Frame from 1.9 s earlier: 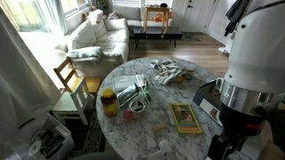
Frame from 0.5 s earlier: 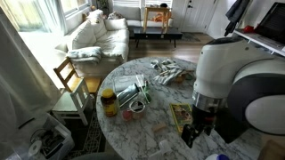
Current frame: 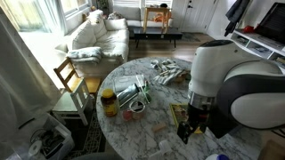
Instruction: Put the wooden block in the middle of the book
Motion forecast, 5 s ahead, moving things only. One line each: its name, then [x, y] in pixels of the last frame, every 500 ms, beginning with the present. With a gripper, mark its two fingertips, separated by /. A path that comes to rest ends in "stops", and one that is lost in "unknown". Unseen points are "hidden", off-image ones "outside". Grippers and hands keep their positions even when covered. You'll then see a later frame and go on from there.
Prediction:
yellow-bordered book: [186, 118] [186, 118] [186, 118] [186, 118] [186, 118] [186, 118] [186, 118] [187, 119] [191, 117] [197, 115] [196, 115]
gripper: [201, 130]/[185, 141] [202, 125]/[187, 136] [195, 124]/[181, 136] [190, 121]/[178, 133] [189, 117]/[177, 129] [194, 112]/[183, 124] [196, 102]/[186, 114] [201, 100]/[189, 112] [212, 95]/[200, 105] [224, 86]/[210, 95] [219, 83]/[204, 91]

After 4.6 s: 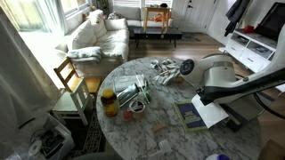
yellow-bordered book: [198, 115] [196, 115] [193, 115] stops
gripper: [222, 86]/[208, 94] [219, 82]/[203, 90] [208, 88]/[194, 96] [193, 98]/[181, 109] [190, 99]/[180, 111] [178, 104]/[175, 119] [166, 115]/[169, 131] [161, 115]/[166, 131] [157, 116]/[161, 130] [153, 117]/[159, 133] [154, 119]/[157, 127]

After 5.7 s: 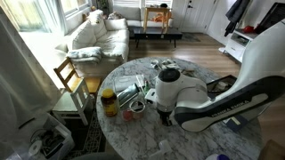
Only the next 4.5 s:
wooden block: [165, 122] [171, 123] [177, 125] [178, 126] [179, 124] [181, 121] [183, 120] stops
gripper: [162, 118]/[163, 123] [170, 119]/[171, 124] [176, 122]/[177, 126] [176, 124]/[177, 129] [176, 121]/[177, 126] [177, 119]/[178, 123] [180, 118]/[182, 122] [181, 118]/[183, 123] [179, 112]/[183, 124] [179, 96]/[180, 109]

